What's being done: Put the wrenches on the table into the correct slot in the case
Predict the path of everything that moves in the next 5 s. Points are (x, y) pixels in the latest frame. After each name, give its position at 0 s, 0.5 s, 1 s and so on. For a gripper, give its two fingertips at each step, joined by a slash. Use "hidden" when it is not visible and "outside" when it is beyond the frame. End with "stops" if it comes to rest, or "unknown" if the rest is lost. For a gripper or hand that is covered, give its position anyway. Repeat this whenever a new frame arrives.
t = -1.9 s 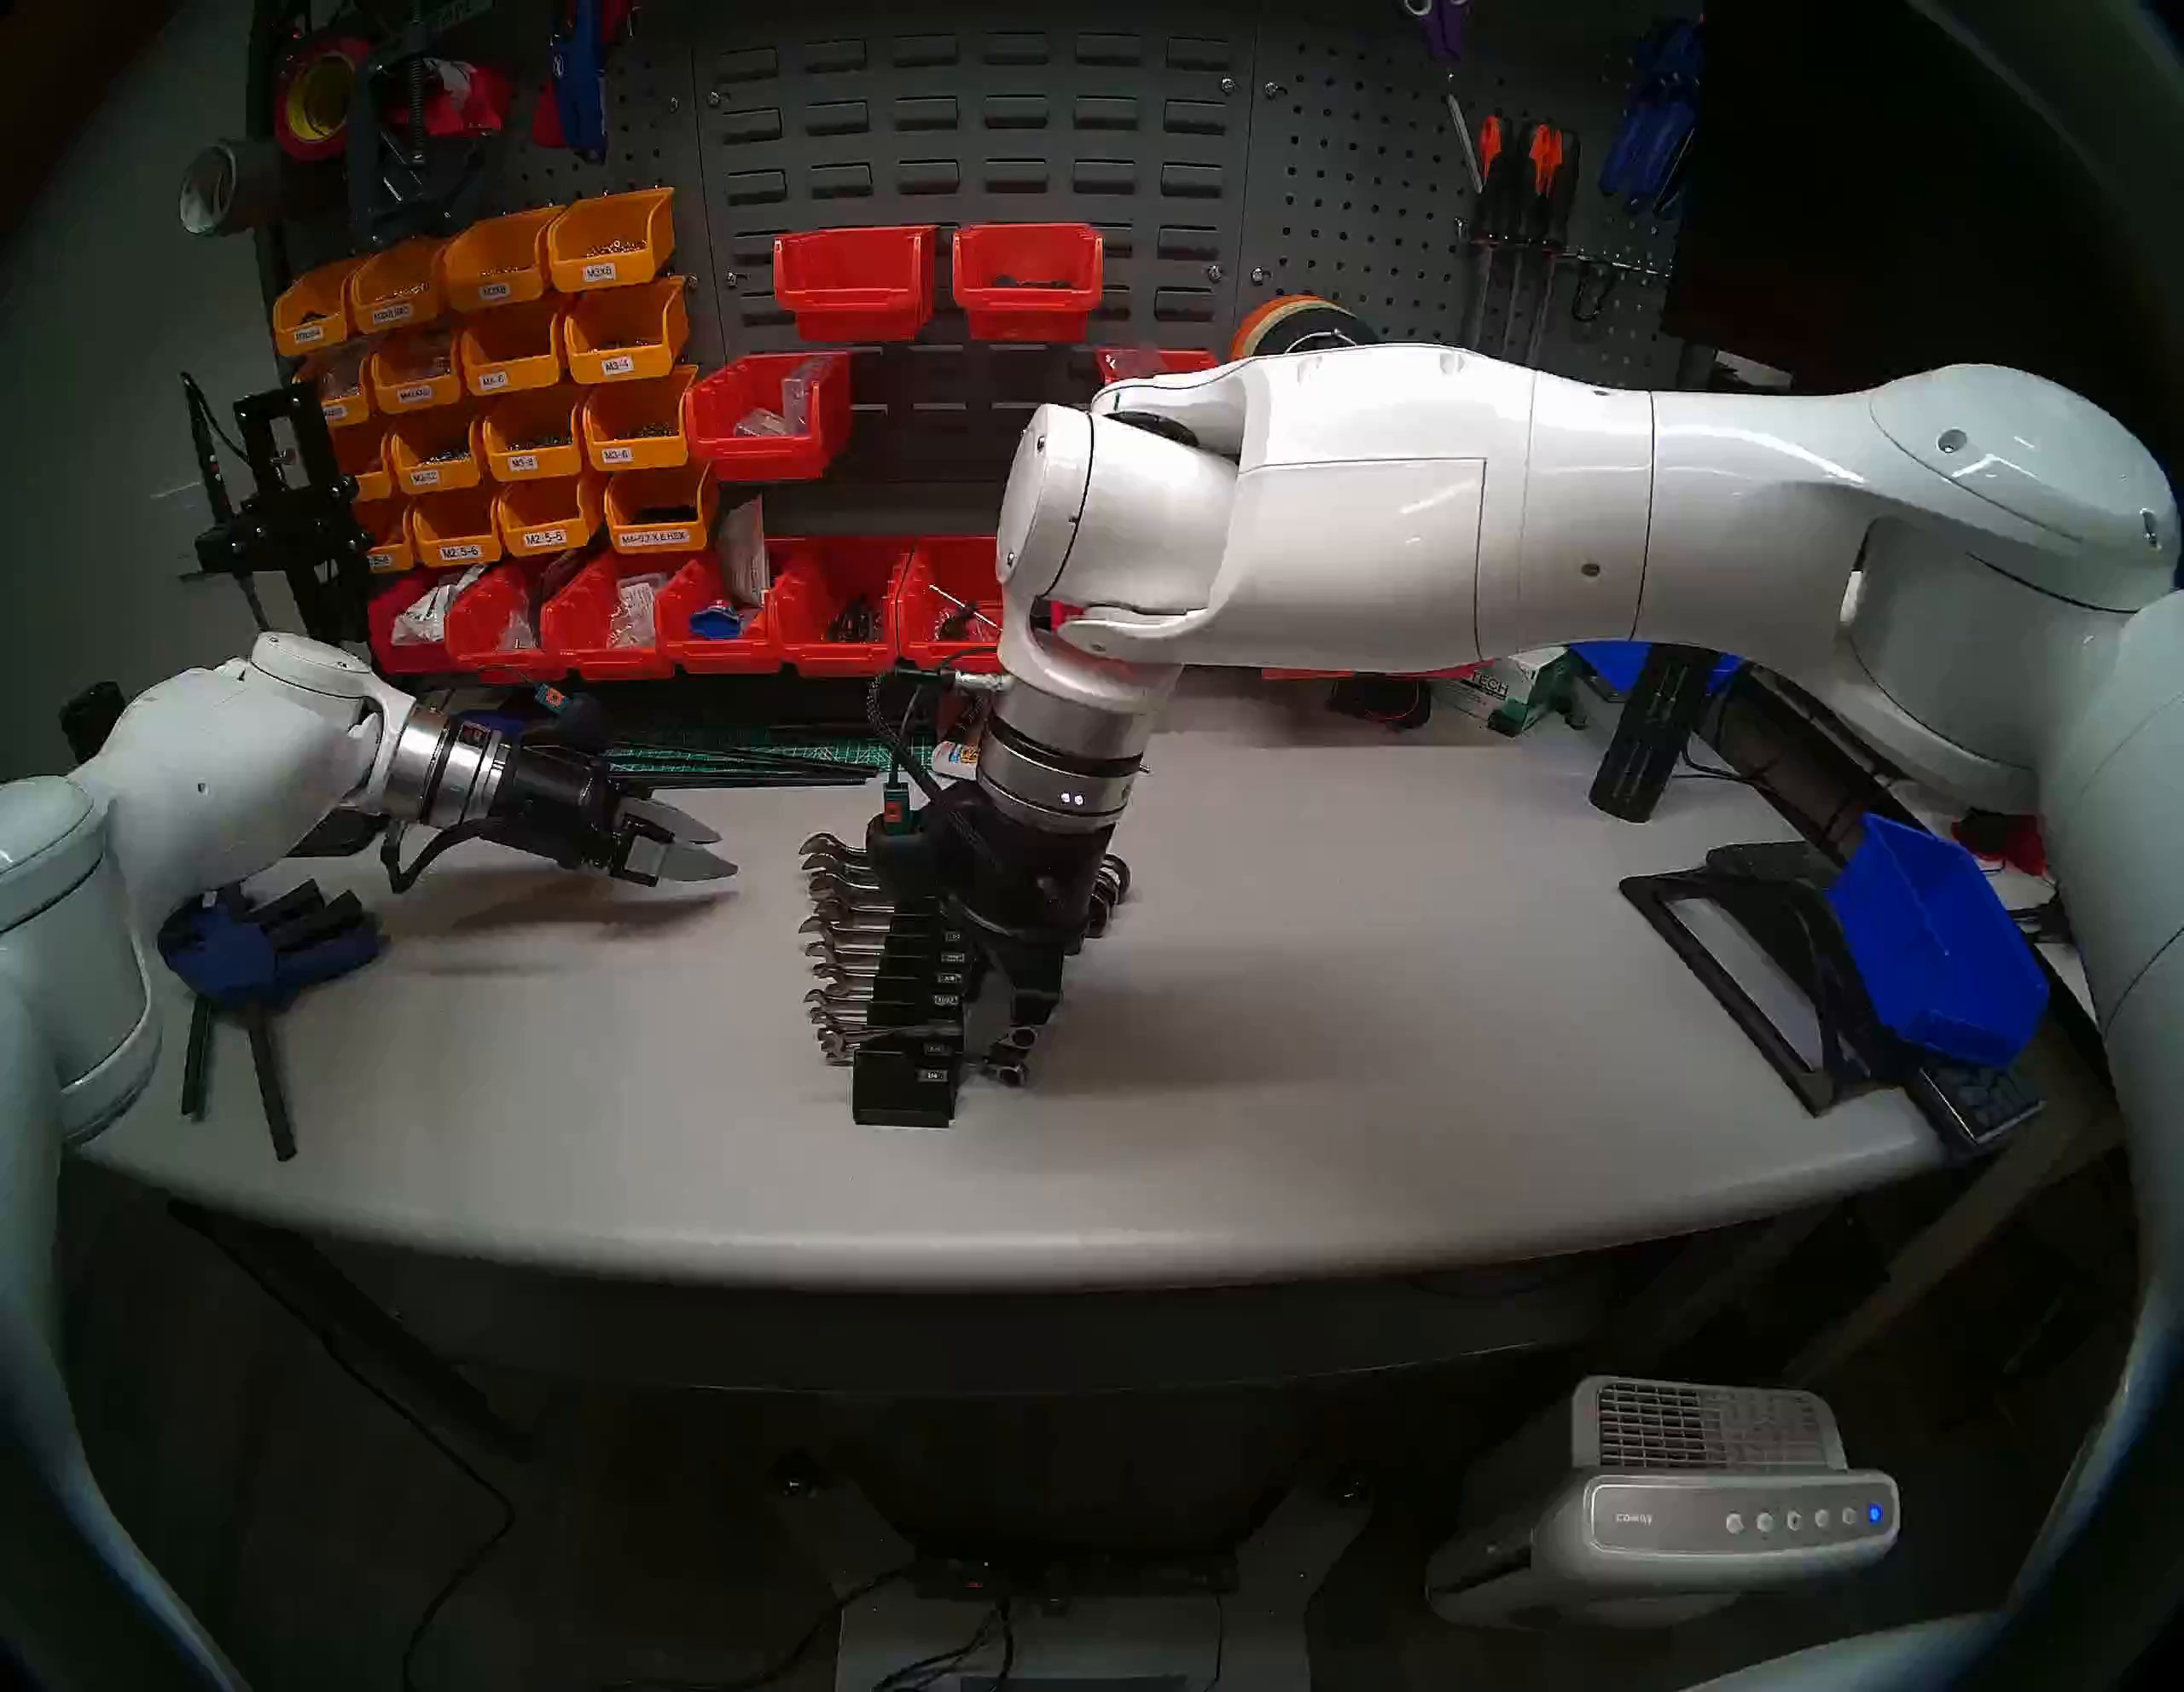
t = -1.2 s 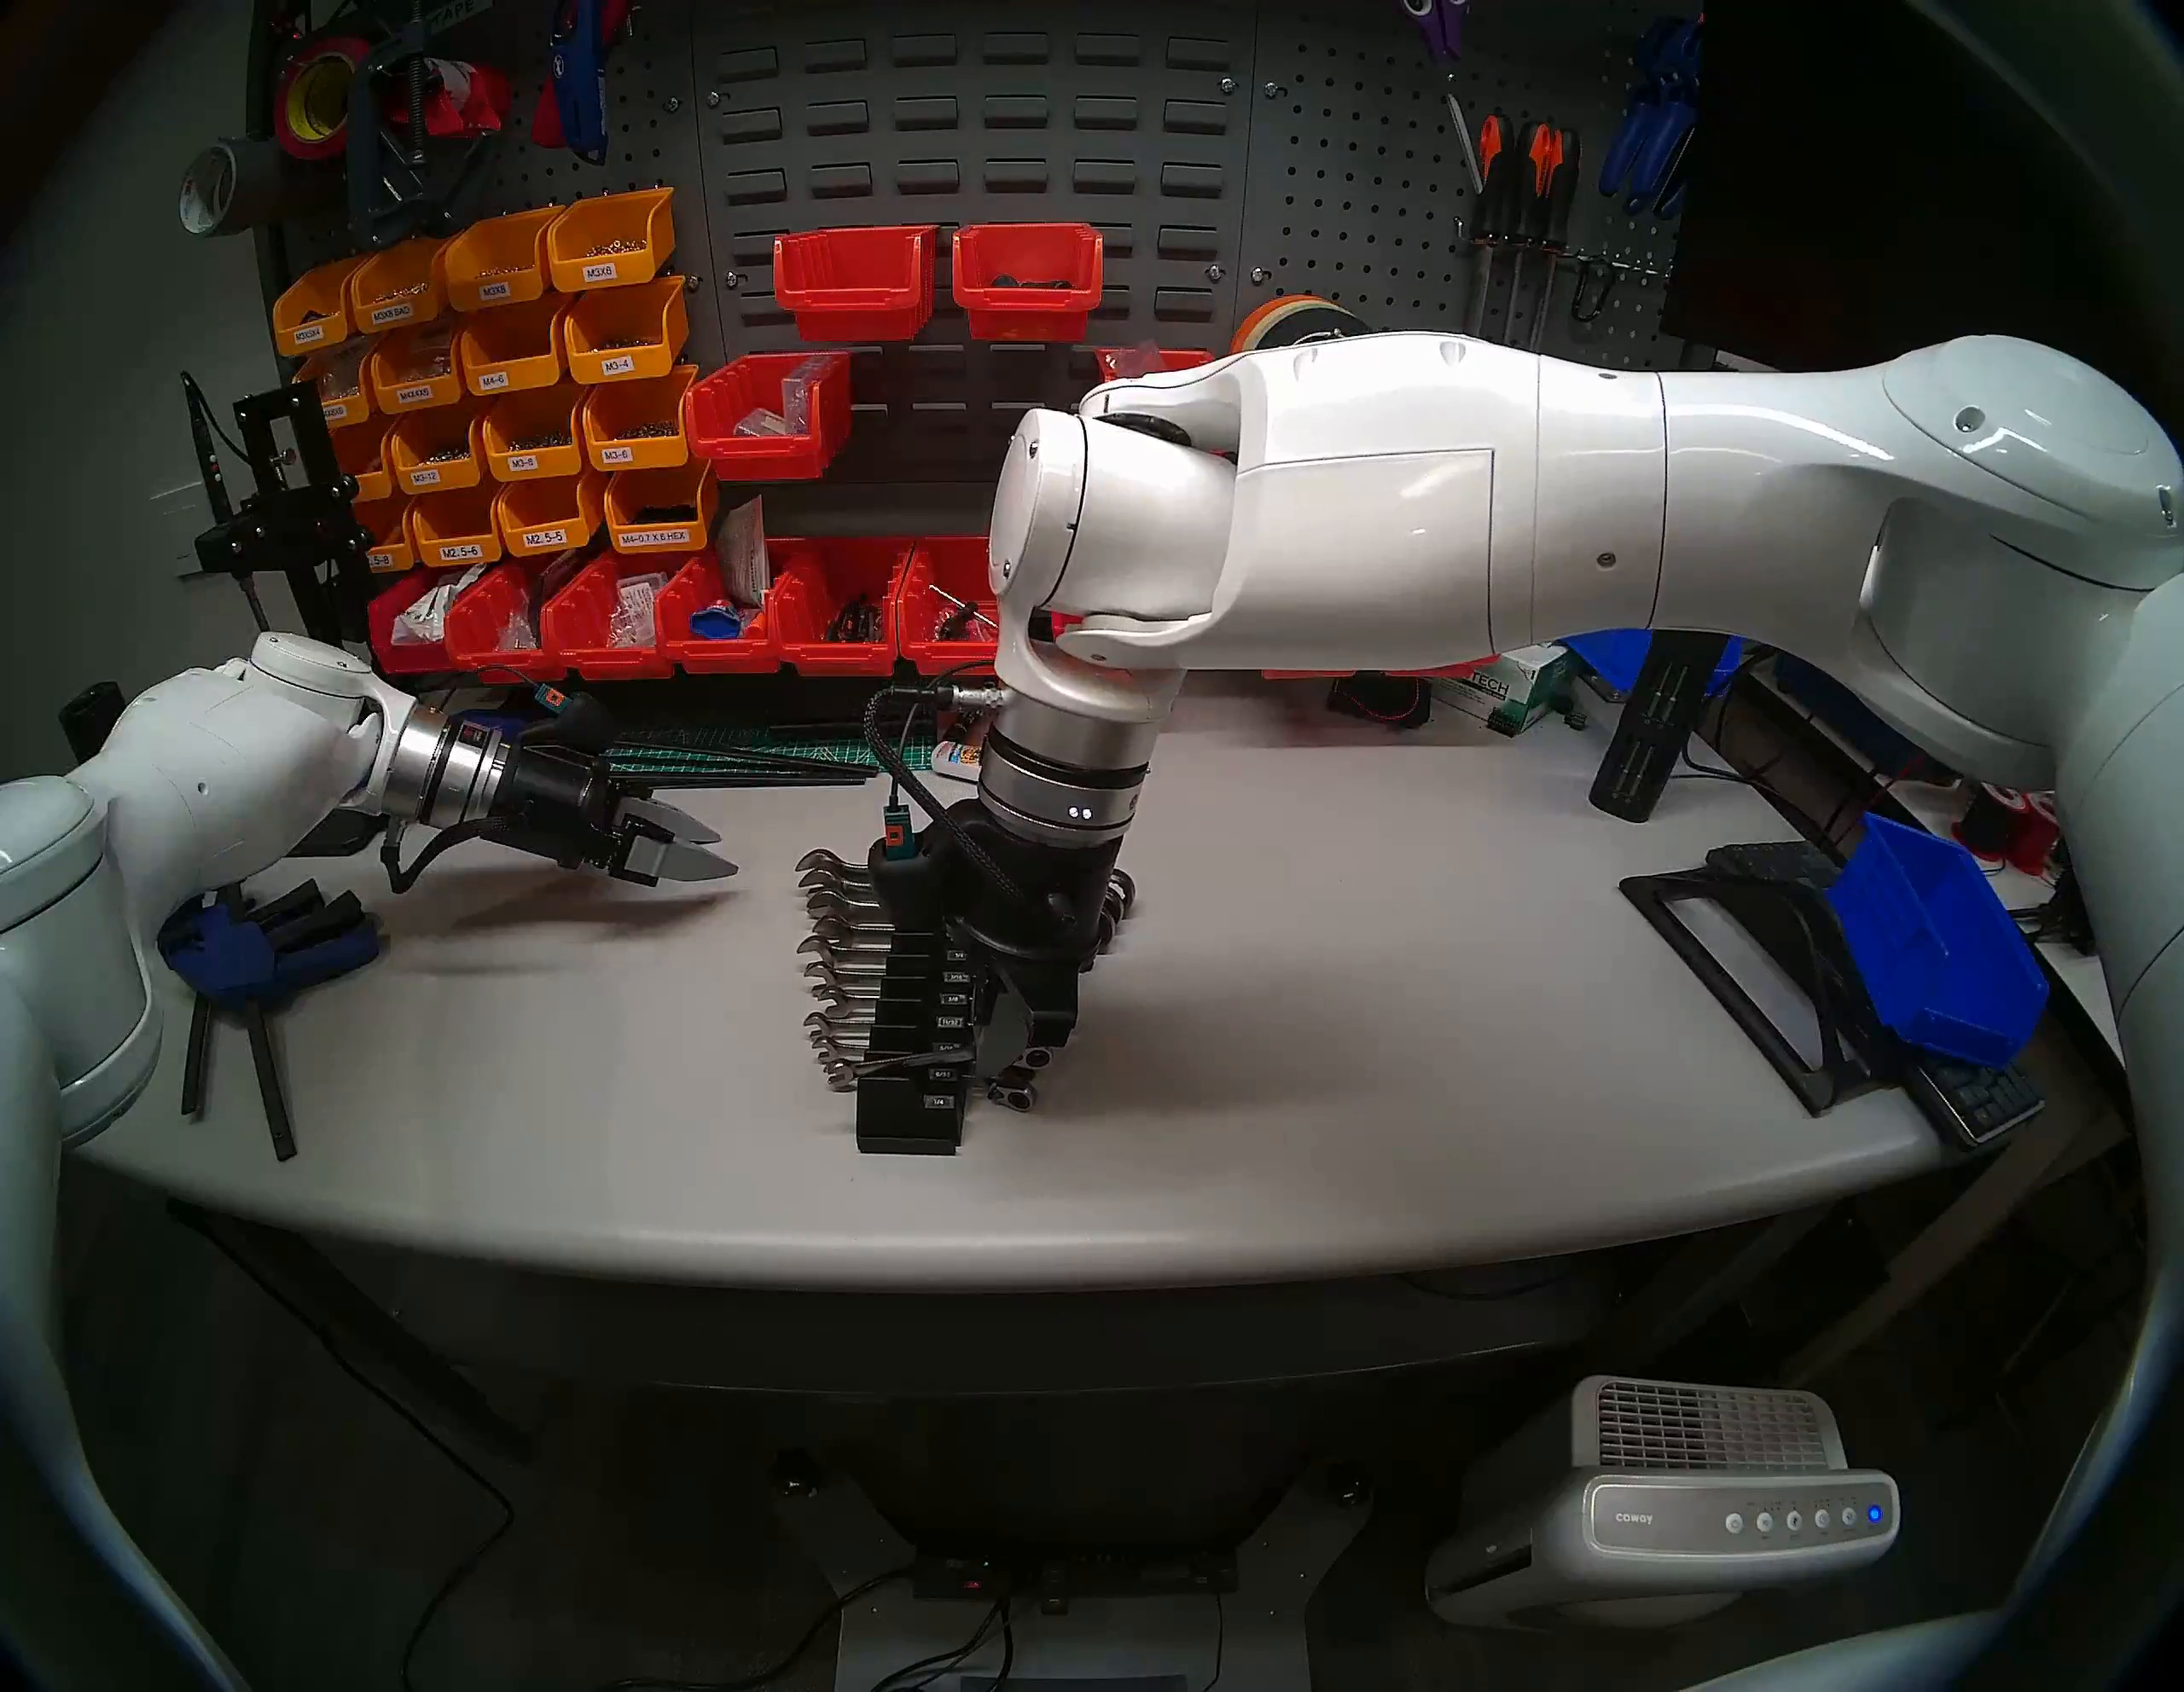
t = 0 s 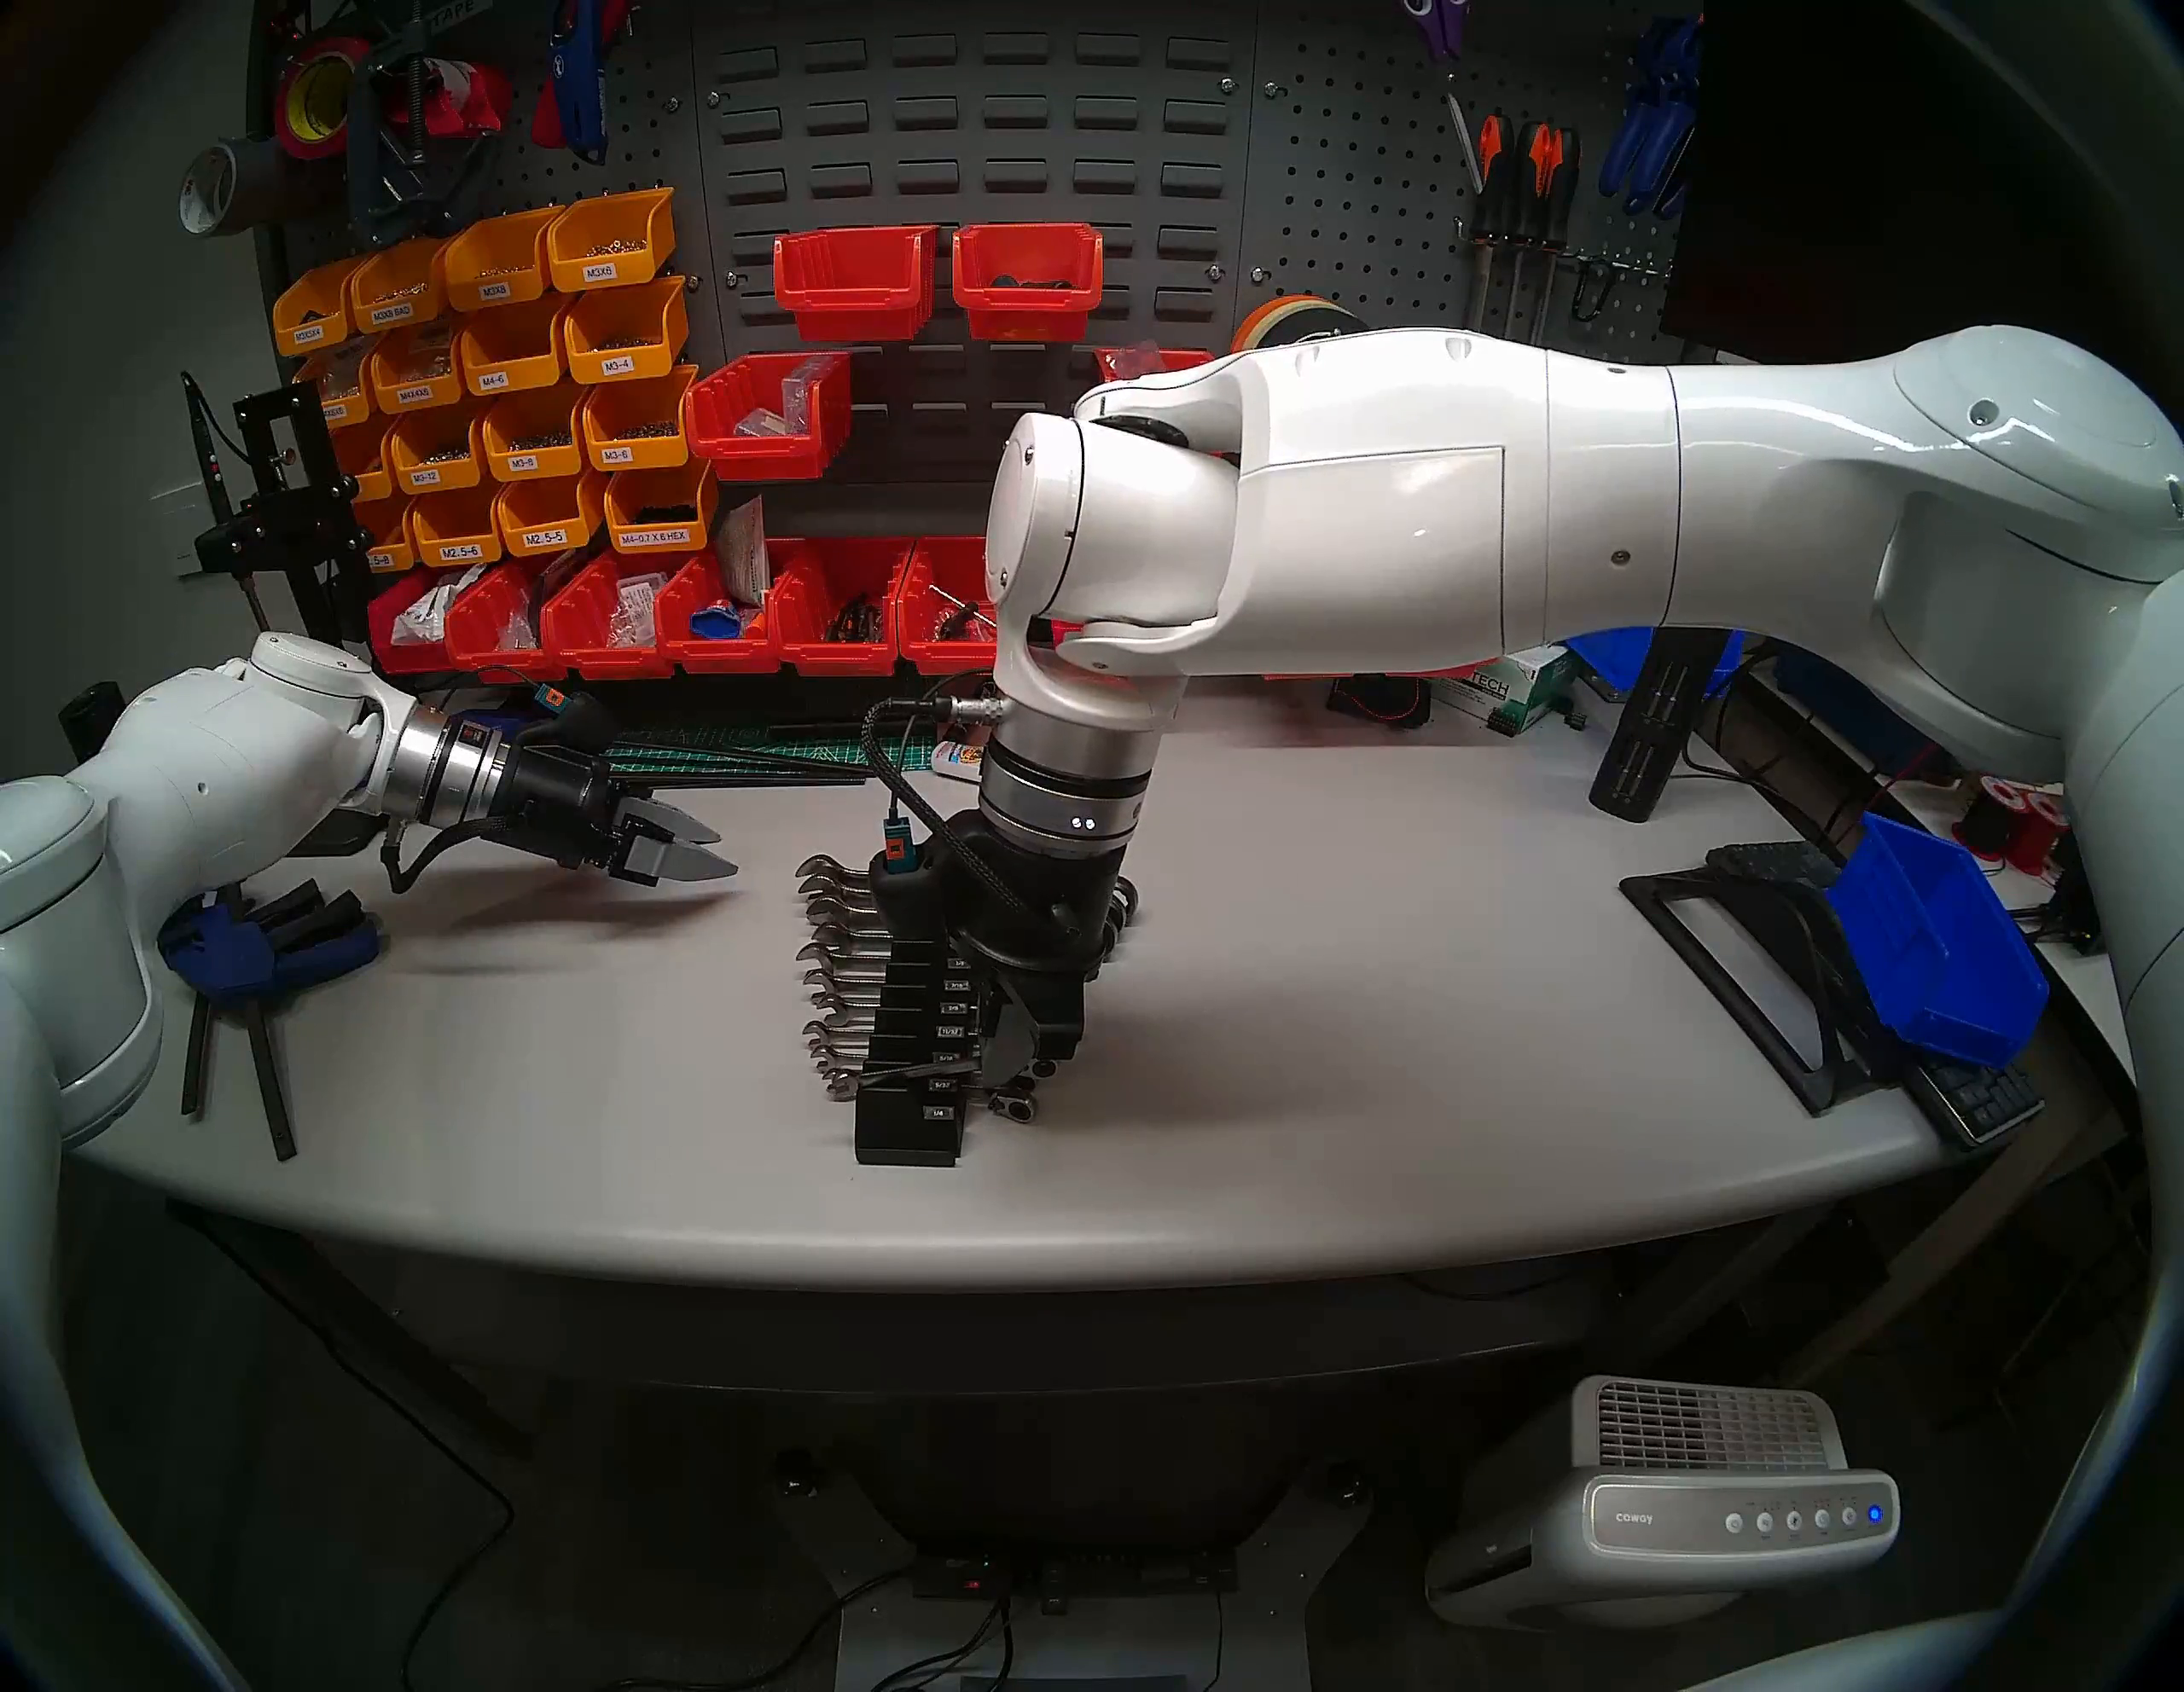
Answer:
small silver wrench: (942, 1068) (942, 1068) (942, 1068) (938, 1053) (920, 979) (902, 904) (888, 873) (880, 905) (874, 931) (860, 952) (874, 982)
robot's right gripper: (1016, 1029)/(1017, 1031) (1019, 1031)/(1020, 1034) (1016, 1033)/(1017, 1036) (1010, 1035)/(1011, 1038) (997, 1032)/(998, 1035) (961, 893)/(962, 896) (949, 836)/(950, 839) (944, 862)/(945, 865) (947, 898)/(948, 901) (939, 926)/(939, 928) (954, 956)/(954, 959)

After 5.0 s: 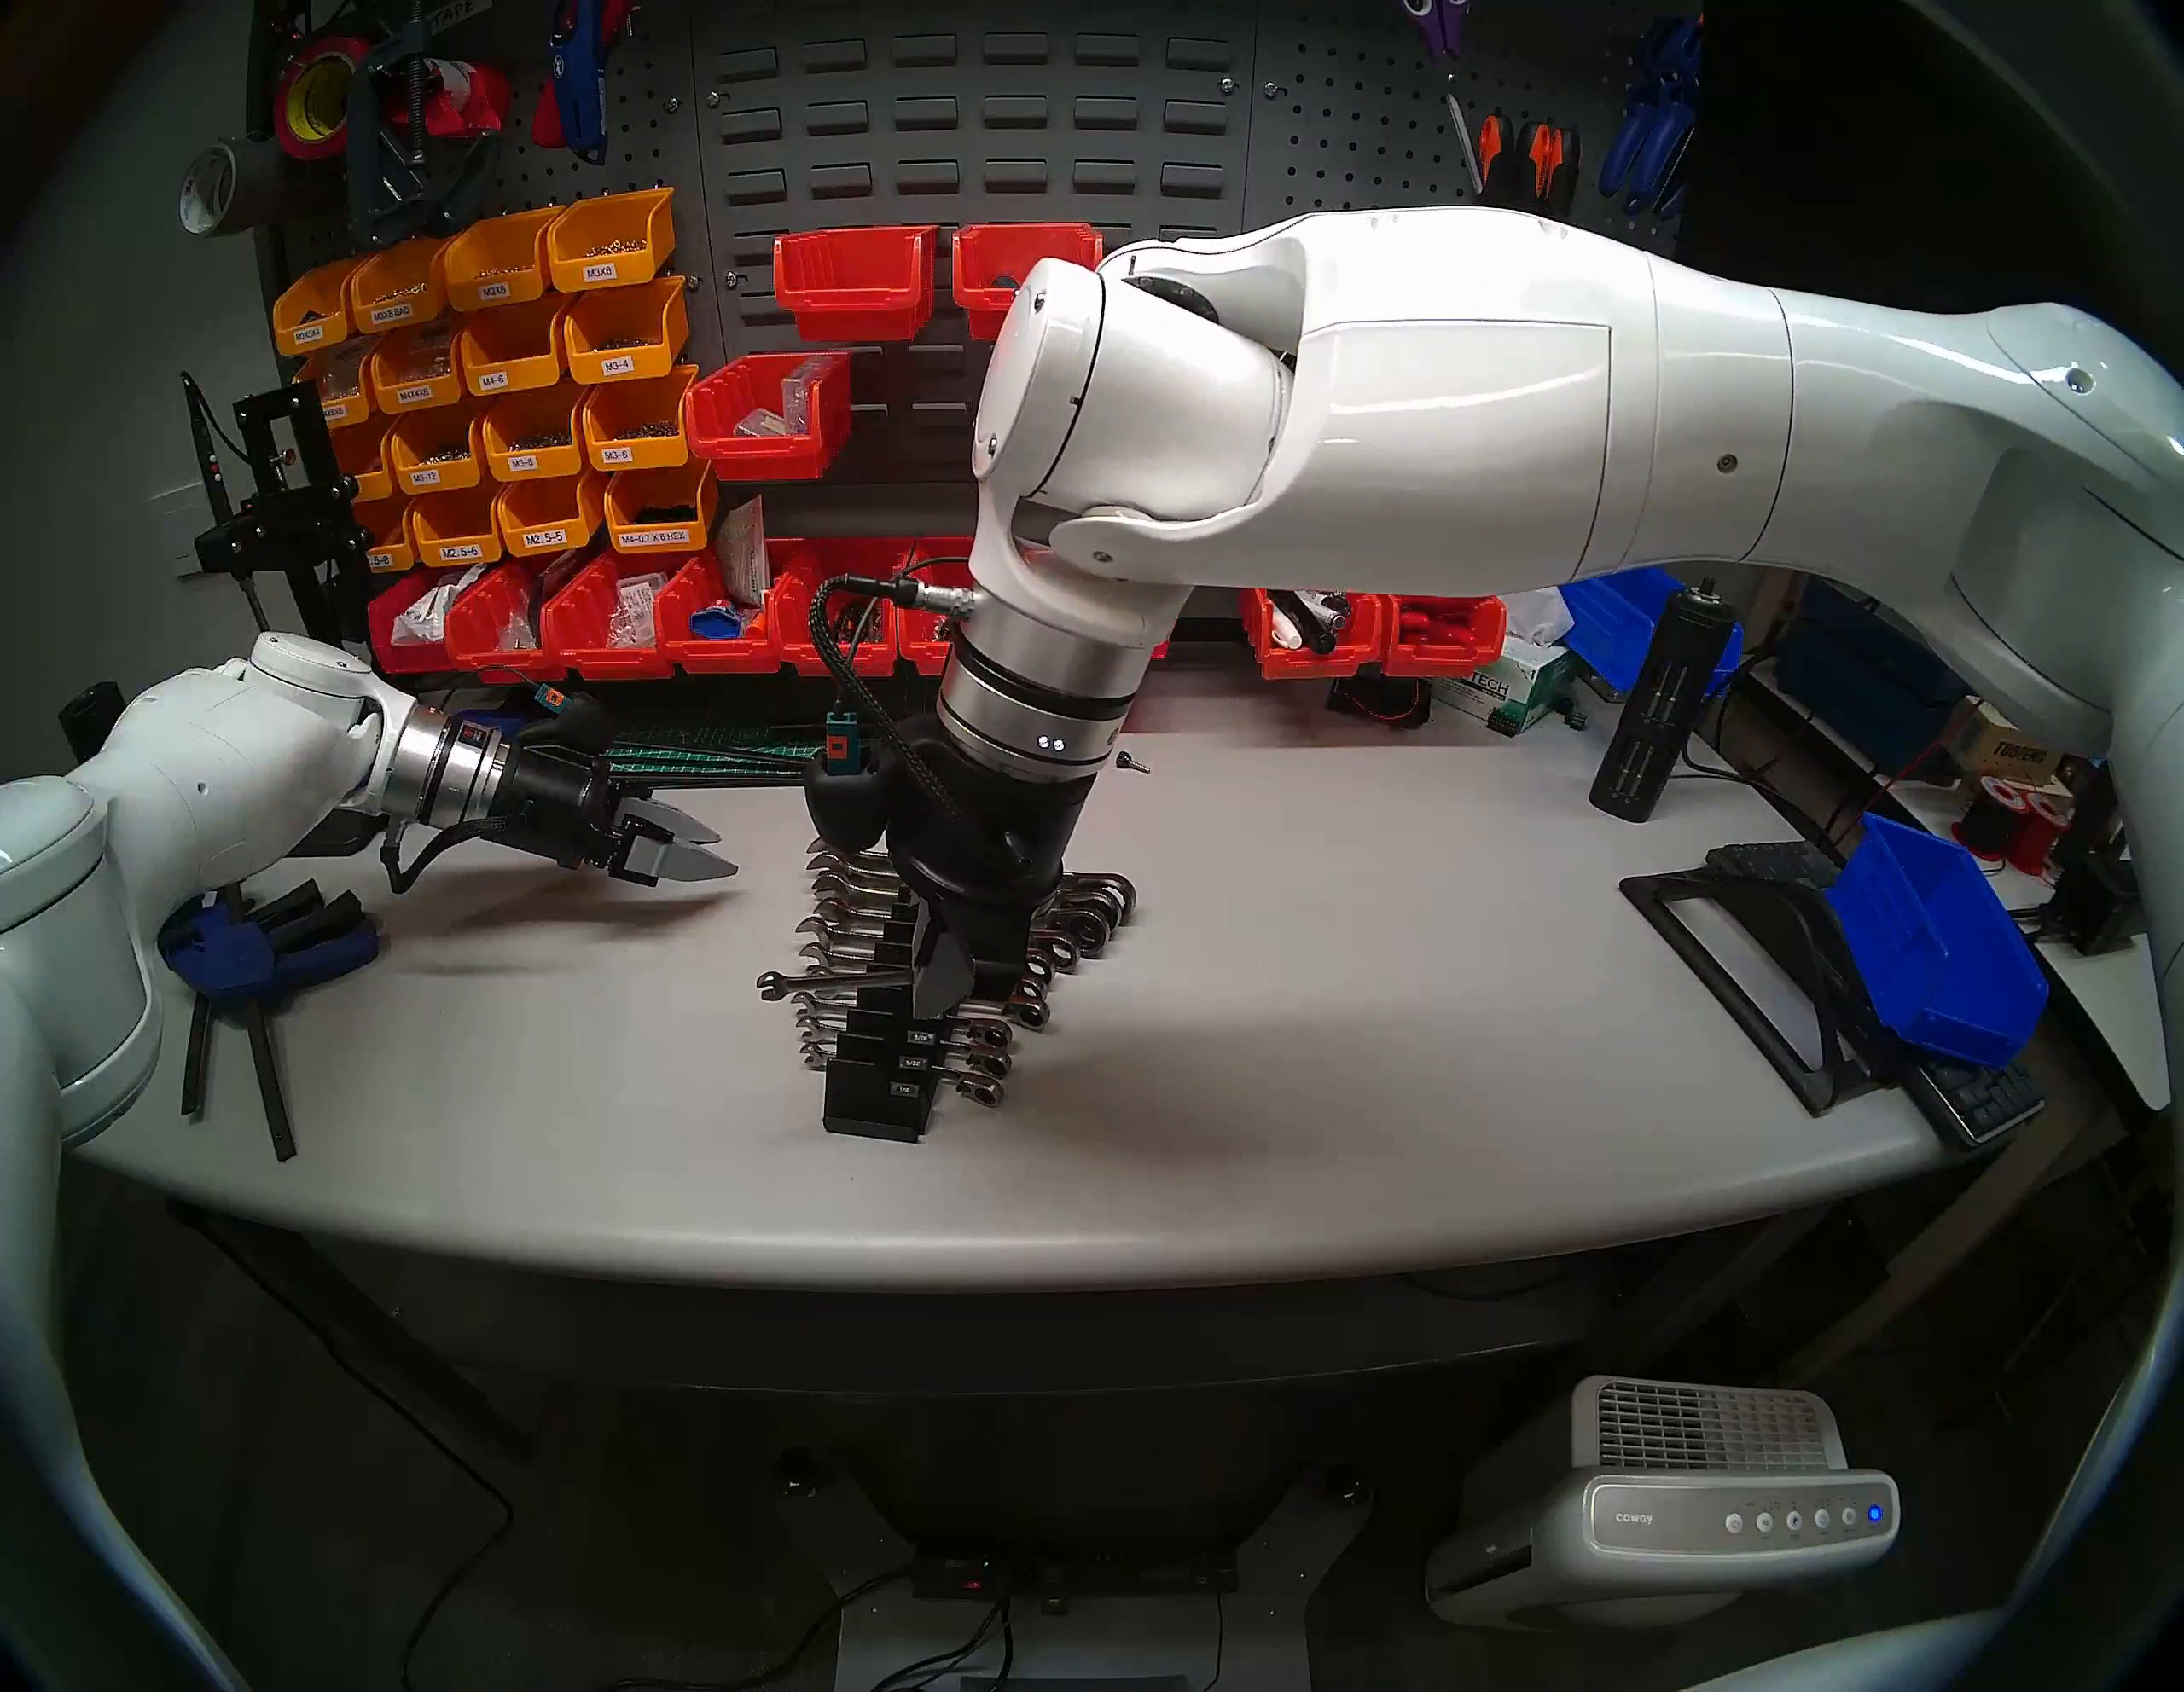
small silver wrench: (874, 982) (897, 996) (888, 1015) (889, 1030) (891, 1044) (888, 1041) (884, 1038) (884, 1060) (887, 1075) stops
robot's right gripper: (954, 956)/(954, 959) (978, 973)/(978, 976) (964, 992)/(964, 995) (938, 1007)/(937, 1010) (955, 1022)/(955, 1025) (983, 1031)/(983, 1034) (957, 1014)/(957, 1017) (948, 1031)/(948, 1034) (957, 1054)/(956, 1057) (955, 1053)/(955, 1056) (969, 1069)/(969, 1072)

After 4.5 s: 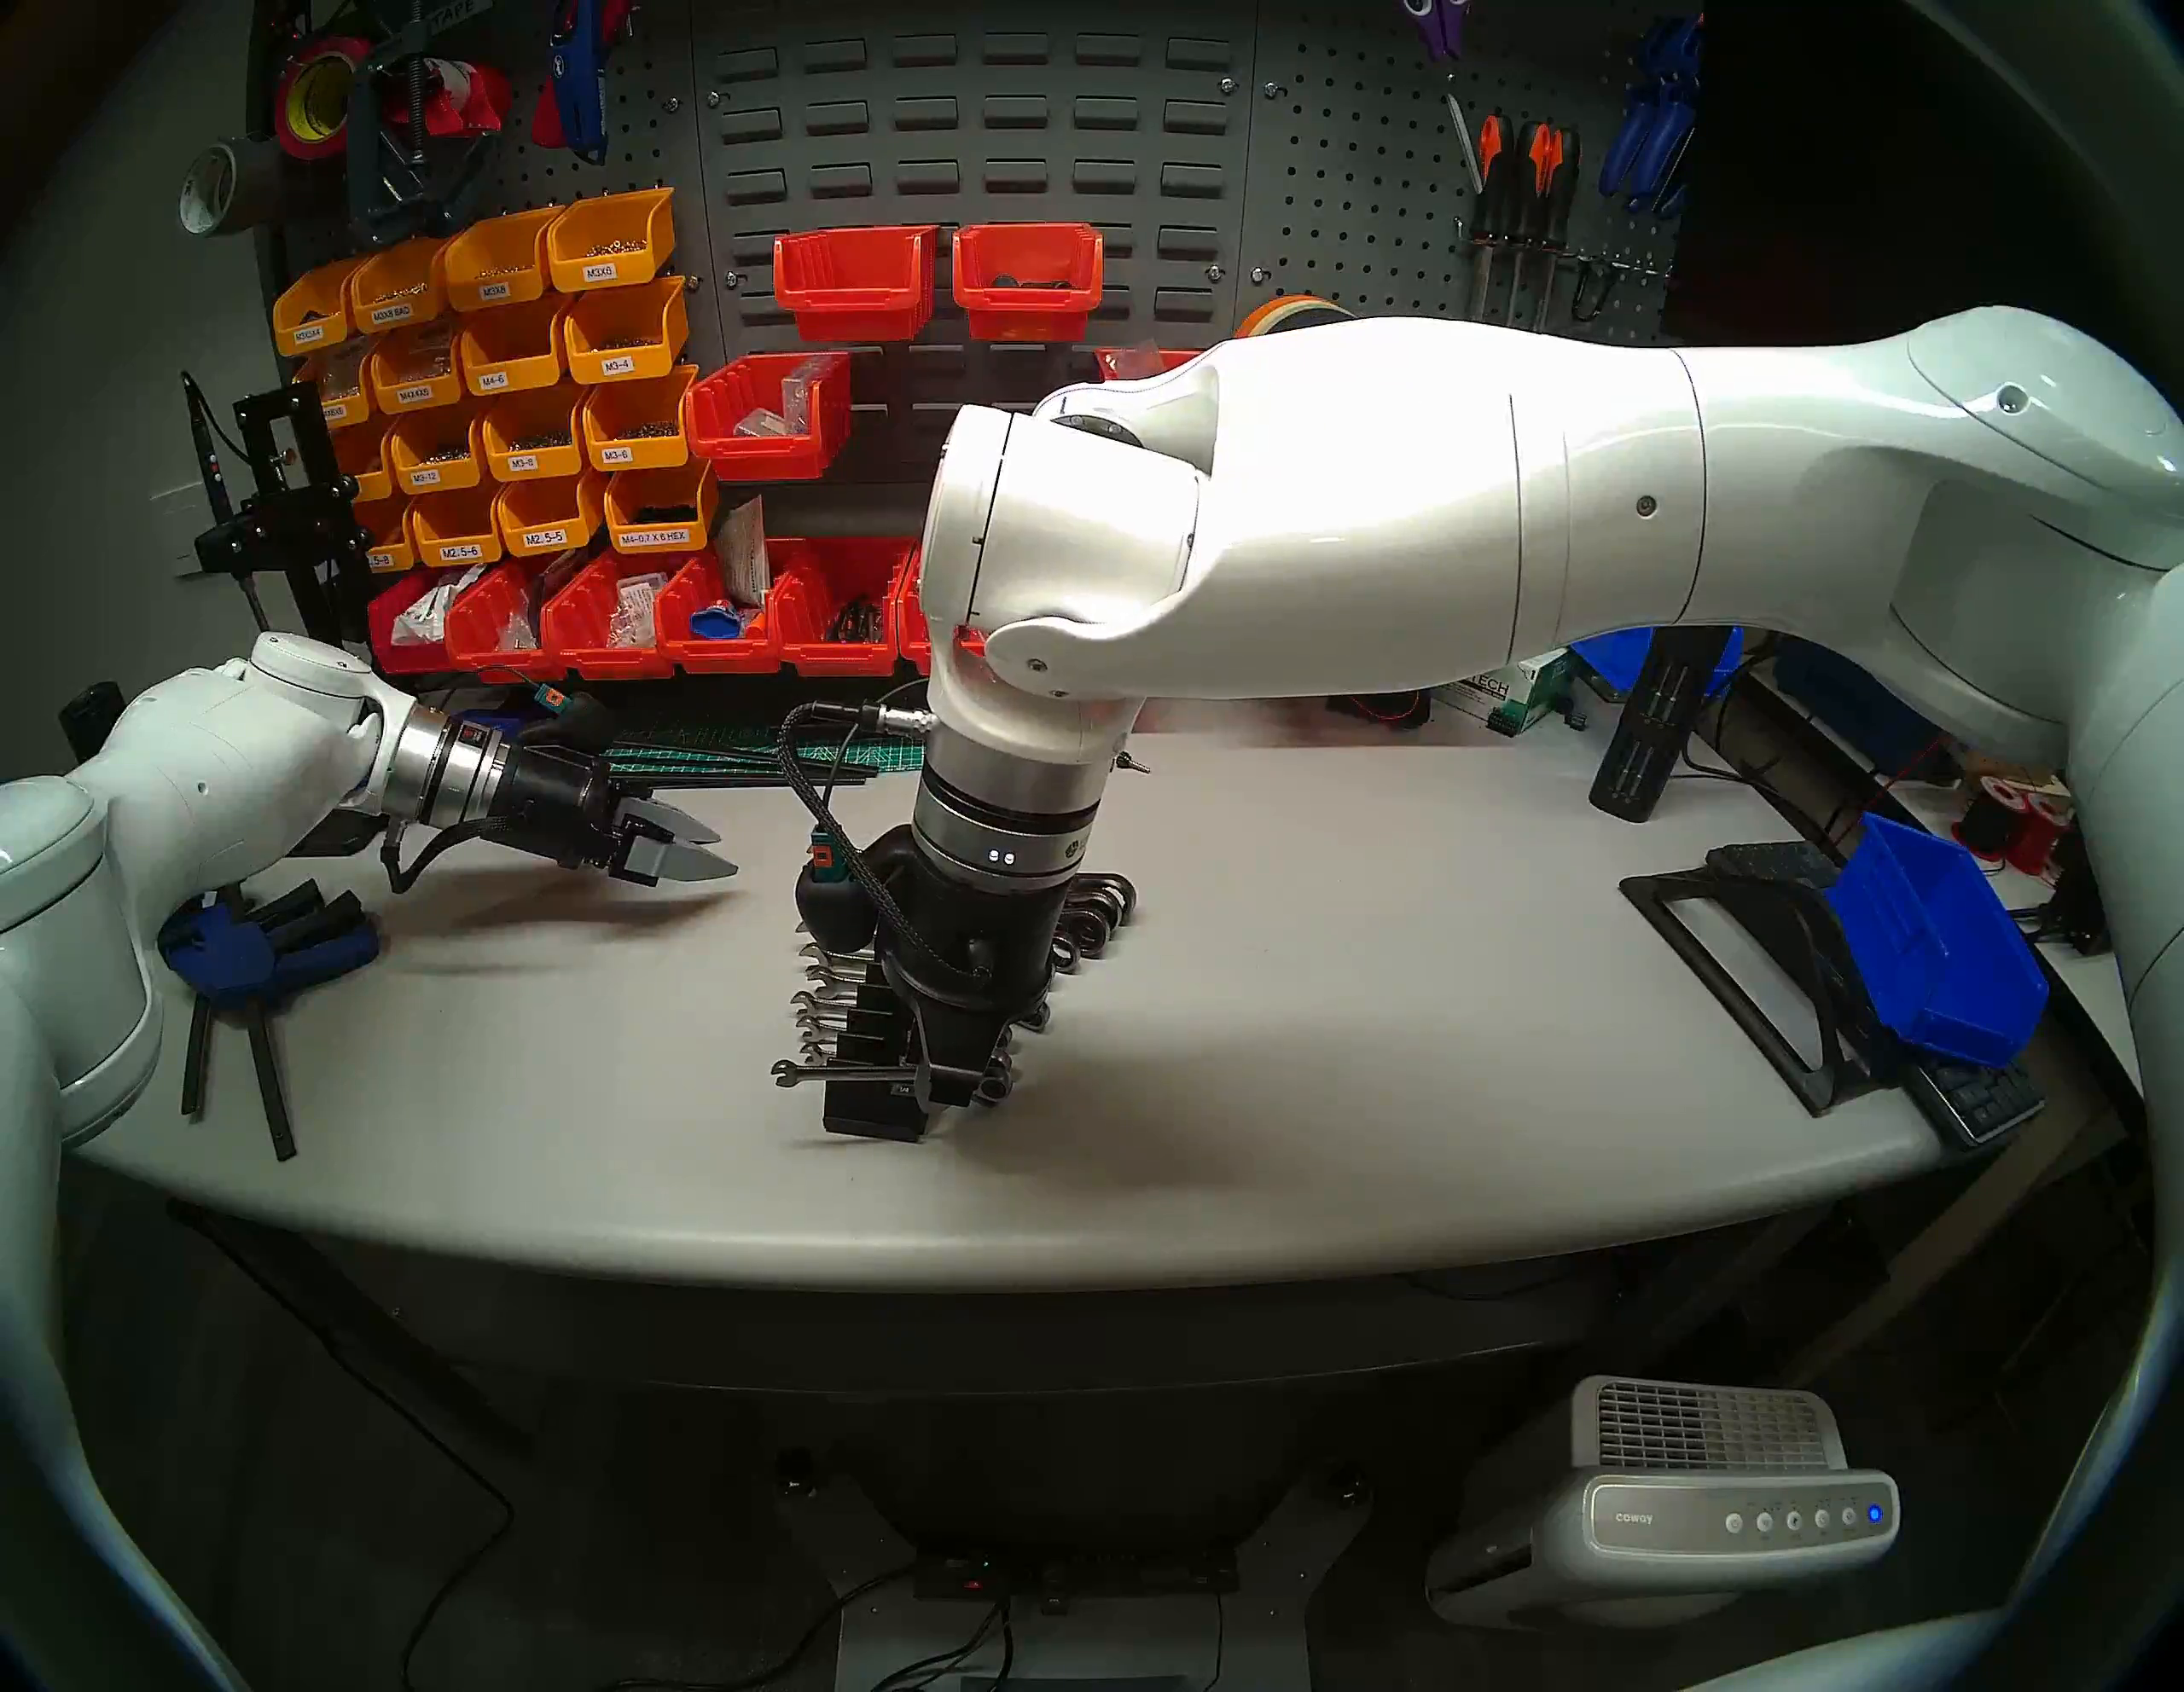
small silver wrench: (887, 1075) (900, 1071) (912, 1068) (925, 1064) (918, 1040) stops
robot's right gripper: (955, 1053)/(955, 1056) (969, 1069)/(969, 1072) (984, 1062)/(984, 1064) (984, 1045)/(983, 1048) (977, 1019)/(976, 1022) (976, 1011)/(975, 1014) (974, 1016)/(972, 1019) stops

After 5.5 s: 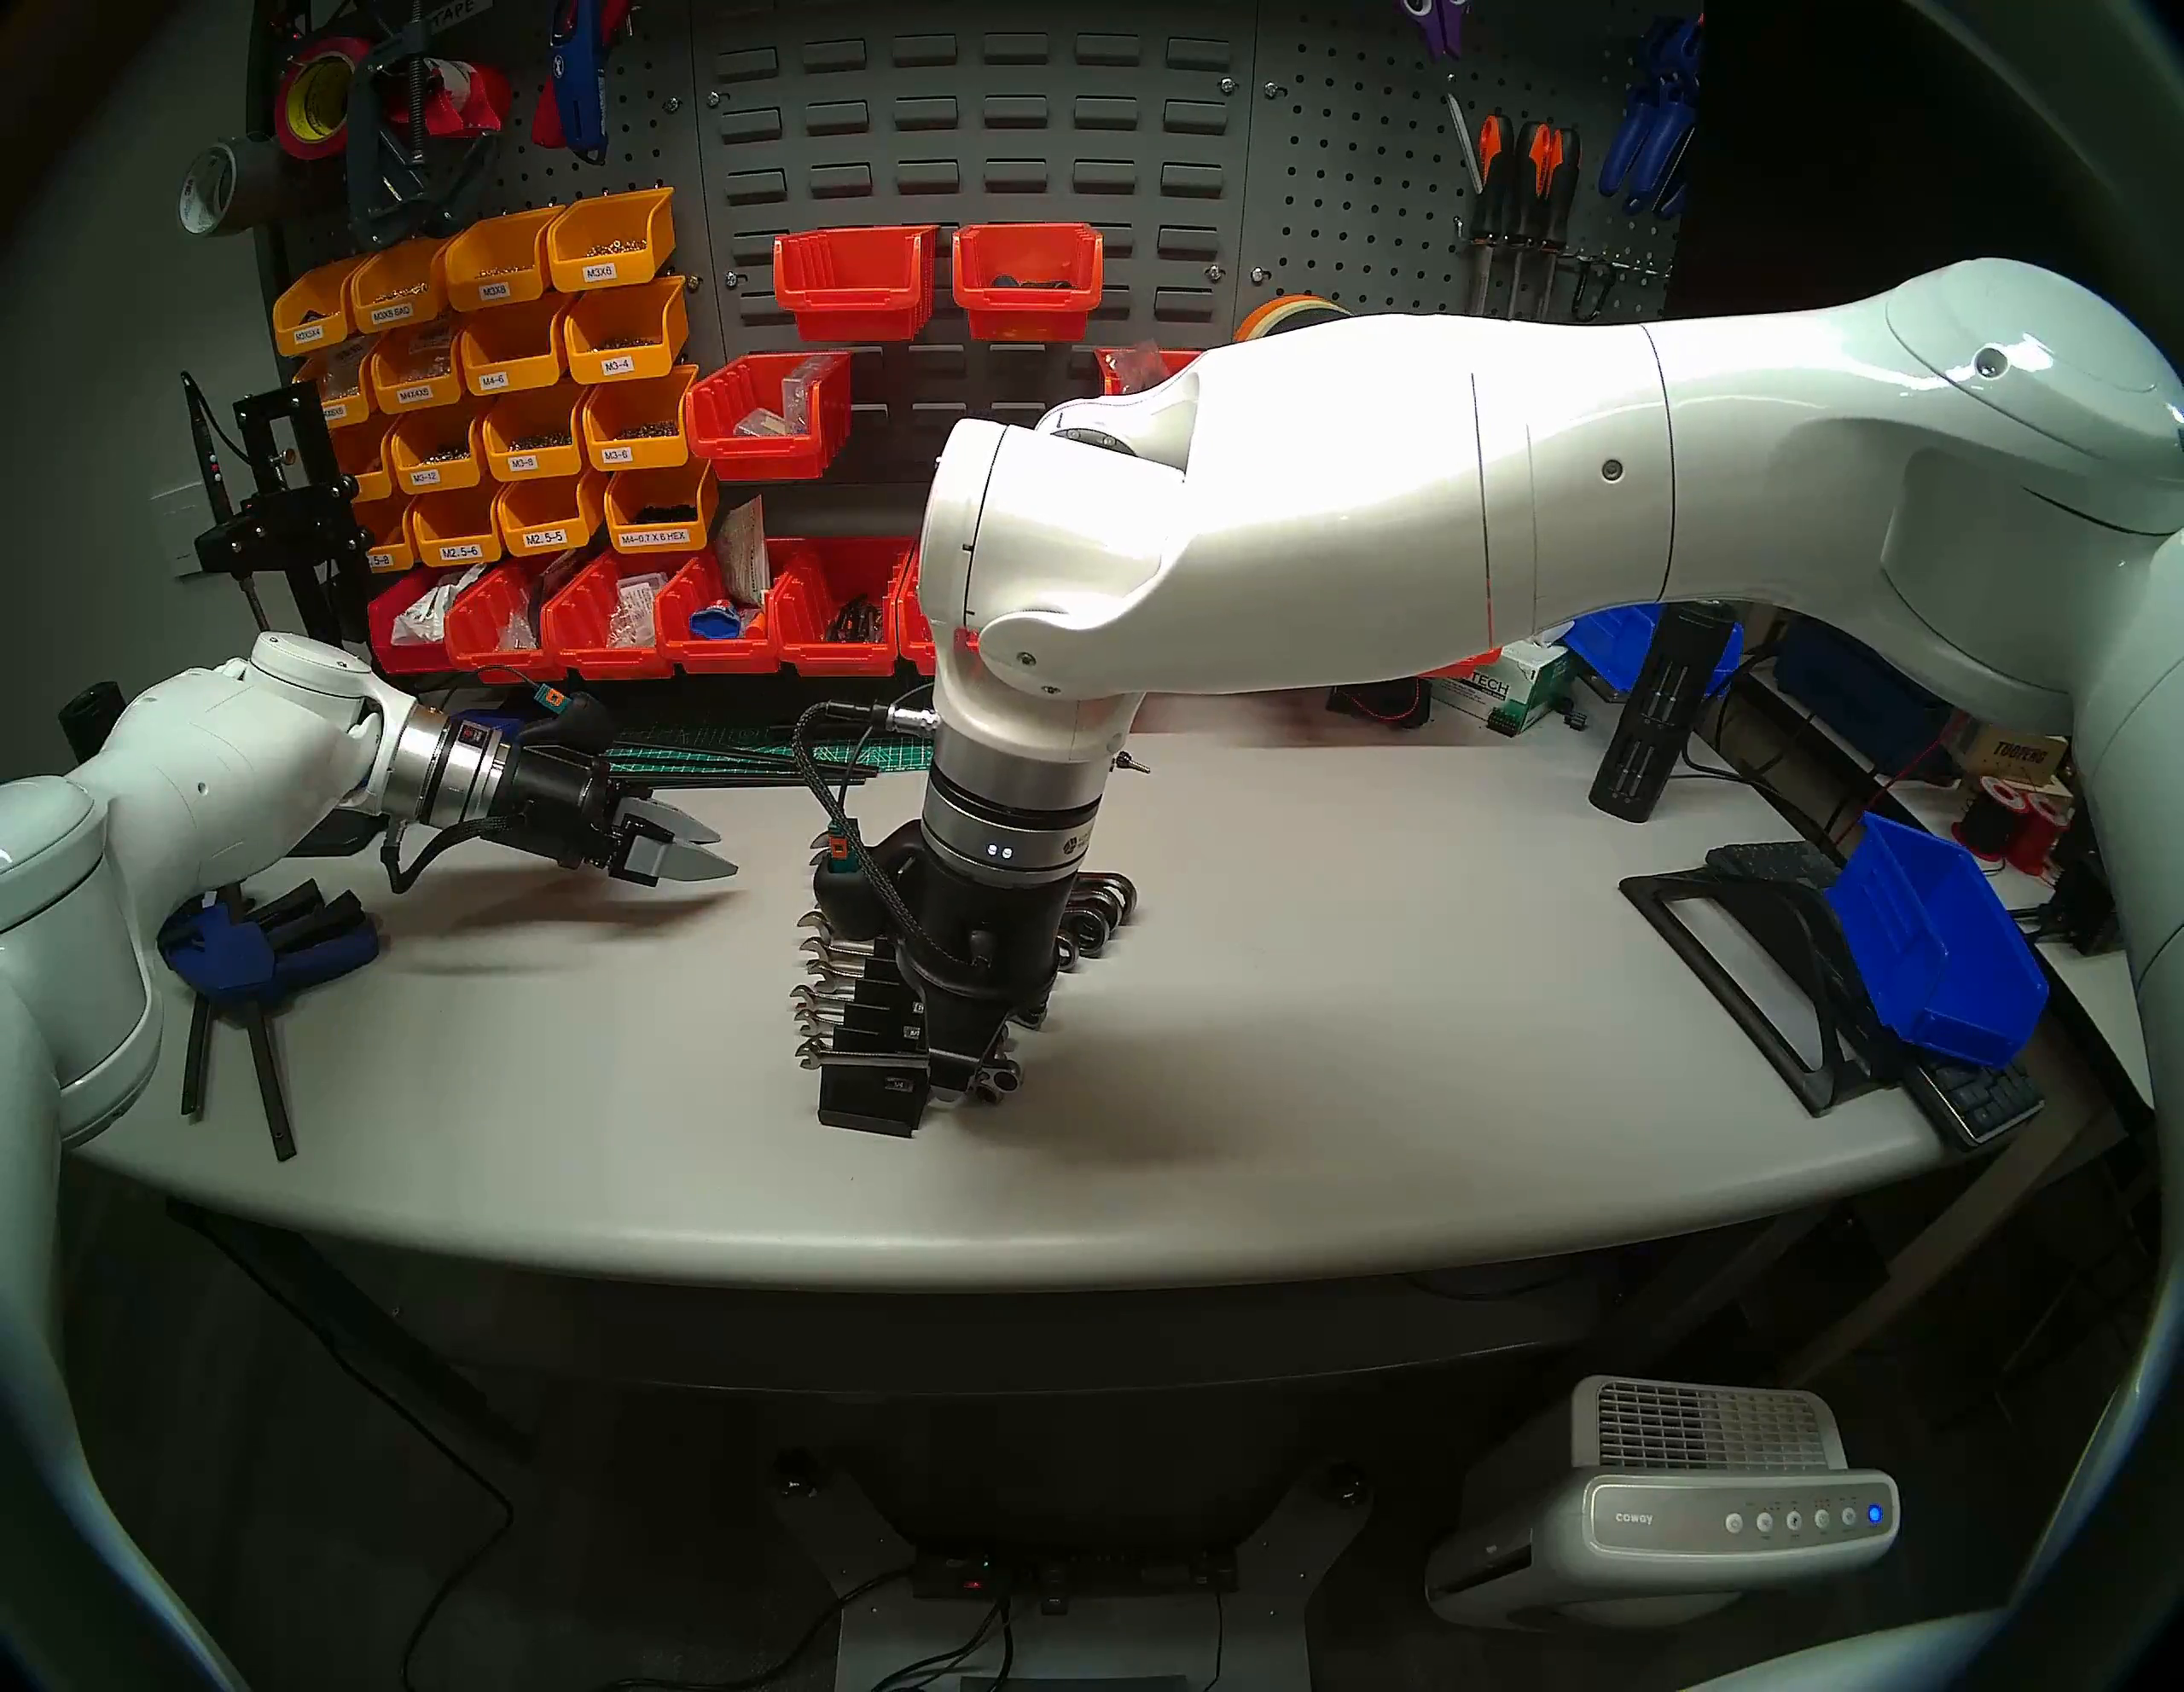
robot's right gripper: (968, 1043)/(968, 1046) (965, 1045)/(964, 1047) (963, 1033)/(962, 1036) (960, 1027)/(960, 1030) (962, 1015)/(961, 1018) (958, 1015)/(957, 1018) (945, 1022)/(945, 1024) (936, 1028)/(935, 1031) (941, 1035)/(941, 1037) (947, 1004)/(926, 1081) (943, 984)/(919, 1081)

